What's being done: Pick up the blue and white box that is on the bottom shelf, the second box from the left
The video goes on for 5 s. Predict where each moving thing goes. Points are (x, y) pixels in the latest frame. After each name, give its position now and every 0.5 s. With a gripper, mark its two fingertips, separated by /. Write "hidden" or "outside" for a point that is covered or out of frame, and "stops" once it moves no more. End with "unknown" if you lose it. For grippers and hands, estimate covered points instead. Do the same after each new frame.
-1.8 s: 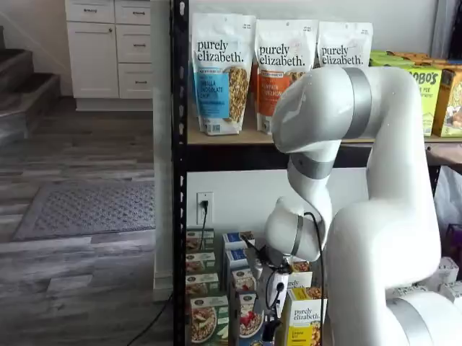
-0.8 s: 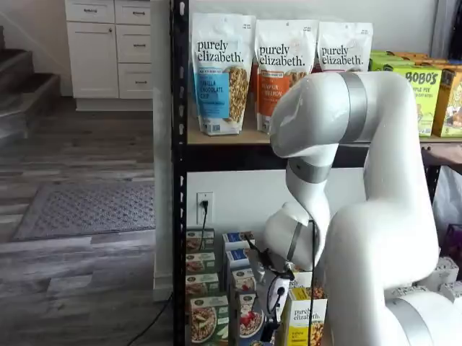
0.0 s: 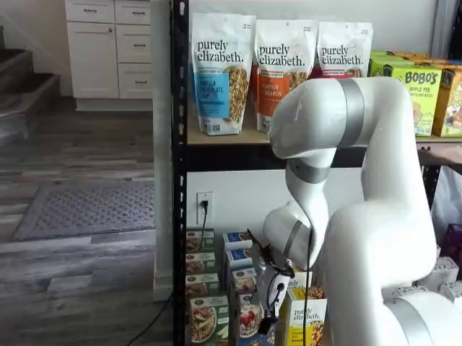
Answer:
white gripper with black fingers: (263, 332)/(254, 310) (261, 329)/(252, 306) (259, 325)/(250, 302) (258, 319)/(250, 296) (258, 315)/(249, 293) (258, 316)/(249, 294) (258, 316)/(250, 294) (258, 315)/(250, 293) (258, 313)/(250, 293) (259, 316)/(251, 296) (260, 320)/(252, 300)

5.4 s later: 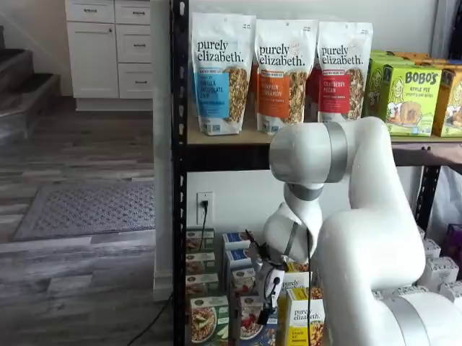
blue and white oatmeal box: (256, 329) (257, 329) (257, 330) (257, 330) (257, 331) (258, 331) (258, 332) (259, 332) (261, 333) (263, 334) (265, 334)
white gripper with black fingers: (261, 323)/(253, 305) (261, 324)/(254, 308) (261, 325)/(255, 311) (261, 326)/(256, 313) (261, 326)/(256, 314) (261, 326)/(256, 315) (261, 325)/(257, 314) (261, 324)/(257, 314) (263, 324)/(258, 314) (265, 325)/(260, 315) (267, 325)/(262, 315)

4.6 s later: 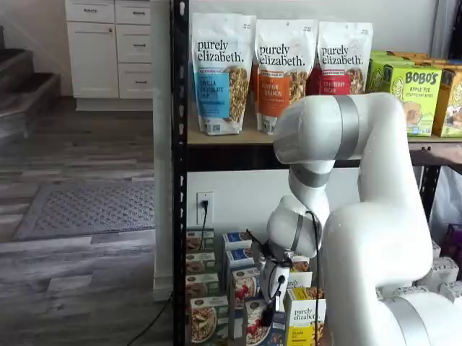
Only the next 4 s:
blue and white oatmeal box: (263, 334) (266, 334) (267, 334) (269, 333) (273, 331) (277, 325) (278, 314) (279, 302) (280, 295)
white gripper with black fingers: (266, 325)/(261, 315) (268, 325)/(263, 315) (269, 323)/(264, 313) (270, 322)/(265, 312) (274, 319)/(268, 310) (278, 311)/(272, 302) (280, 297)/(274, 288) (281, 282)/(276, 275) (282, 274)/(277, 267)

